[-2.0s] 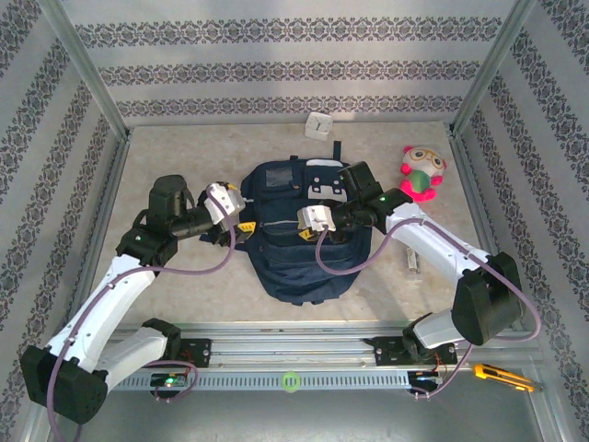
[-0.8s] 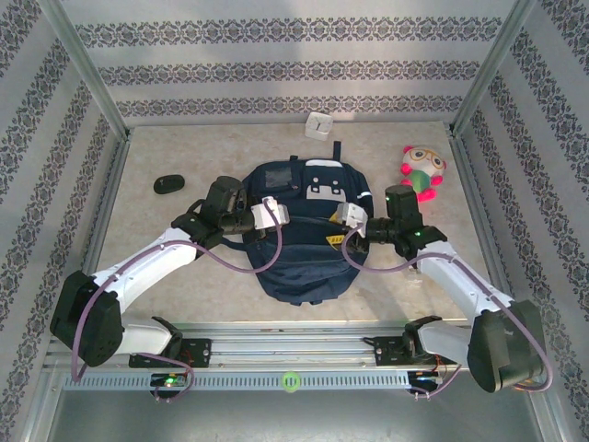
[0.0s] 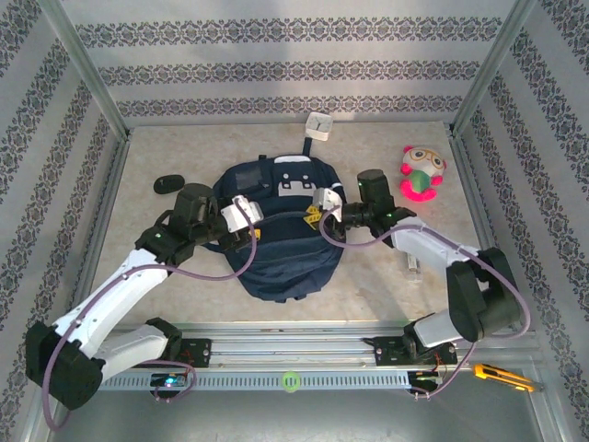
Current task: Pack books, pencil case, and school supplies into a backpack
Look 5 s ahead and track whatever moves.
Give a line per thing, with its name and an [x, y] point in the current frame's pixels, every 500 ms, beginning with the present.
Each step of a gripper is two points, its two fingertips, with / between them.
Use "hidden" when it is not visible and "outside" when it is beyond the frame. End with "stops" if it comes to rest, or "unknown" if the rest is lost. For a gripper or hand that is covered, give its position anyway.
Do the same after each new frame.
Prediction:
clear plastic pencil case: [413, 261] [413, 261] [413, 261] [413, 261] [413, 261] [413, 261] [407, 250] [391, 222] hidden hidden hidden
left gripper: [260, 234]/[256, 215] [274, 221]/[268, 202] [275, 206]/[271, 198] [274, 201]/[271, 196] [273, 201]/[271, 196] stops
right gripper: [305, 219]/[307, 210] [296, 210]/[299, 200] [328, 186]/[341, 175] [390, 218]/[410, 213] [403, 245]/[431, 246] [404, 252]/[427, 253] [399, 244]/[415, 244] [384, 218]/[398, 217] [338, 217]/[347, 214] [291, 216]/[297, 211] [283, 211]/[289, 205]

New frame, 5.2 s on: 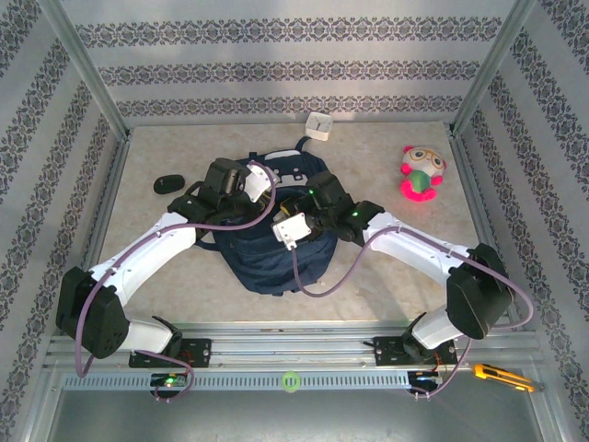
left gripper: [269, 198]/[266, 193] [269, 198]/[266, 193] [268, 198]/[265, 193] [267, 197]/[264, 192] [267, 197]/[263, 190] [270, 198]/[262, 186] [273, 200]/[260, 181] [273, 207]/[263, 192] [273, 214]/[266, 203] [272, 221]/[269, 214] [284, 263]/[284, 255]
right gripper: [280, 209]/[286, 203] [276, 207]/[283, 202] [276, 204]/[283, 200] [285, 218]/[290, 200] [288, 224]/[292, 202] [281, 221]/[285, 206] [274, 217]/[279, 210] [289, 211]/[294, 204] [304, 205]/[309, 197] [319, 199]/[325, 191] [324, 209]/[327, 201]

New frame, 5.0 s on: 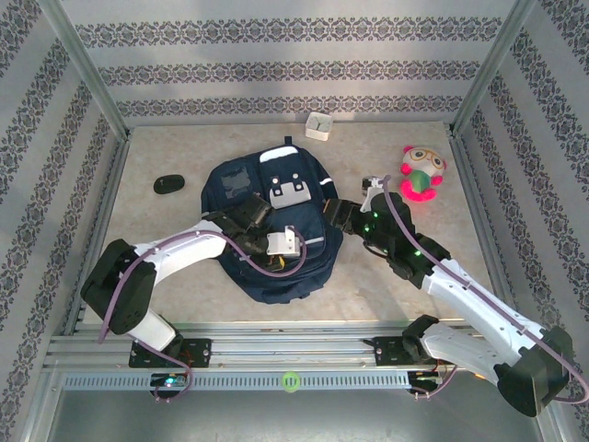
navy blue backpack: [273, 222] [274, 224] [274, 224] [283, 230] [293, 237] [300, 242] [297, 242] [294, 241] [294, 241] [292, 237] [292, 226]
left gripper: [284, 263]/[284, 255] [283, 243]/[267, 208] [252, 221]/[232, 195] [253, 229]/[234, 202] [253, 237]/[236, 210] [255, 249]/[241, 224] [260, 279]/[257, 267] [271, 284]/[270, 277] [276, 281]/[274, 276] [282, 280]/[278, 269] [286, 265]/[278, 235]
right gripper: [324, 209]/[327, 201] [309, 226]/[323, 203] [284, 236]/[300, 230] [292, 234]/[305, 229] [300, 232]/[310, 228] [309, 236]/[315, 228] [319, 263]/[320, 234] [320, 256]/[328, 232] [338, 262]/[342, 252] [338, 253]/[341, 245] [341, 214]/[345, 206]

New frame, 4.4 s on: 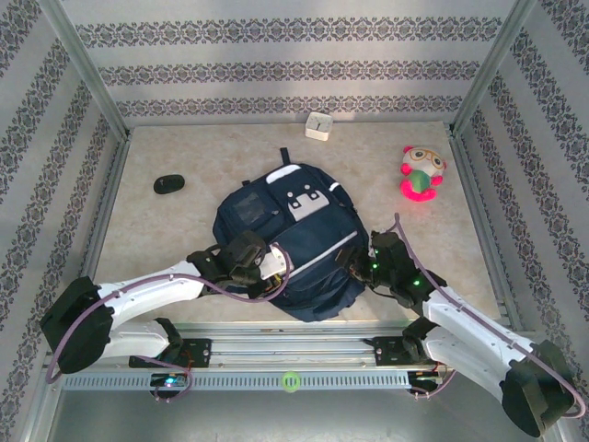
navy blue backpack: [292, 239] [292, 228] [291, 221] stops
left gripper: [281, 283]/[278, 276] [285, 268]/[278, 242] [289, 259]/[282, 226] [295, 259]/[291, 240] [298, 256]/[297, 246] [297, 248]/[295, 241] [297, 246]/[294, 240] [299, 251]/[296, 233] [304, 247]/[302, 238] [303, 244]/[302, 237] [302, 238]/[299, 232]
right gripper: [337, 261]/[341, 252] [340, 221]/[344, 213] [340, 209]/[343, 200] [333, 236]/[334, 227] [323, 258]/[324, 249] [308, 272]/[309, 263] [306, 269]/[307, 260] [306, 267]/[307, 258] [317, 257]/[318, 248] [326, 252]/[328, 243] [313, 260]/[315, 250]

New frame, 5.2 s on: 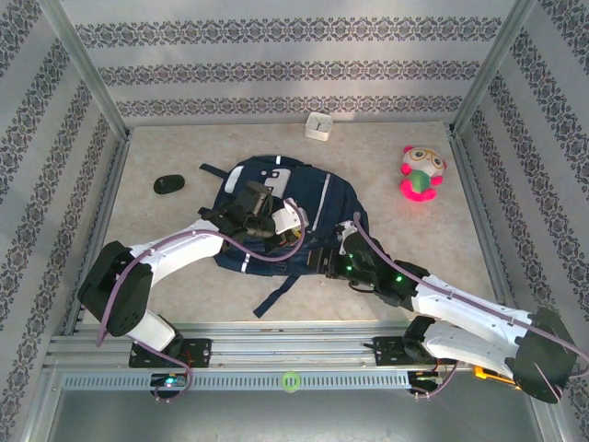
navy blue backpack: [288, 218] [285, 221] [285, 222] [284, 222] [283, 222] [282, 222] [281, 222] stops
left gripper: [301, 236]/[297, 229] [305, 234]/[295, 221] [305, 234]/[295, 221] [304, 233]/[295, 221] [304, 233]/[294, 220] [303, 232]/[294, 220] [303, 232]/[294, 220] [303, 231]/[294, 220] [302, 231]/[294, 219] [298, 231]/[288, 217] [290, 230]/[279, 212]
right gripper: [308, 262]/[310, 252] [308, 247]/[312, 237] [308, 247]/[311, 238] [308, 248]/[311, 240] [308, 250]/[311, 241] [311, 248]/[314, 239] [317, 245]/[318, 236] [314, 243]/[316, 234] [313, 244]/[315, 235] [318, 247]/[320, 238] [325, 249]/[326, 240]

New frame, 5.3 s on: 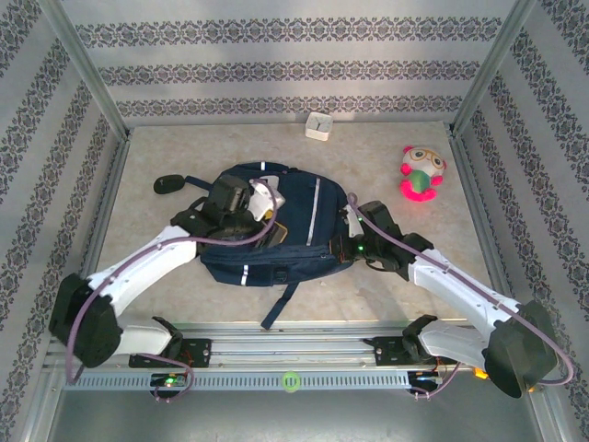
navy blue backpack: [276, 226] [281, 227] [281, 227] [287, 224] [293, 222] [296, 221] [294, 221] [291, 223] stops
left gripper: [286, 230]/[273, 210] [241, 242]/[237, 230] [239, 243]/[233, 232] [258, 250]/[255, 230] [277, 257]/[278, 227] [291, 261]/[294, 233] [298, 261]/[300, 251] [286, 262]/[289, 251] [303, 262]/[303, 253] [319, 262]/[317, 254] [313, 260]/[310, 252]
right gripper: [329, 250]/[330, 241] [325, 259]/[326, 250] [317, 267]/[317, 259] [313, 267]/[313, 259] [310, 268]/[310, 259] [309, 267]/[309, 258] [313, 263]/[313, 255] [325, 258]/[326, 250] [326, 258]/[327, 251] [328, 259]/[328, 251] [321, 260]/[321, 252]

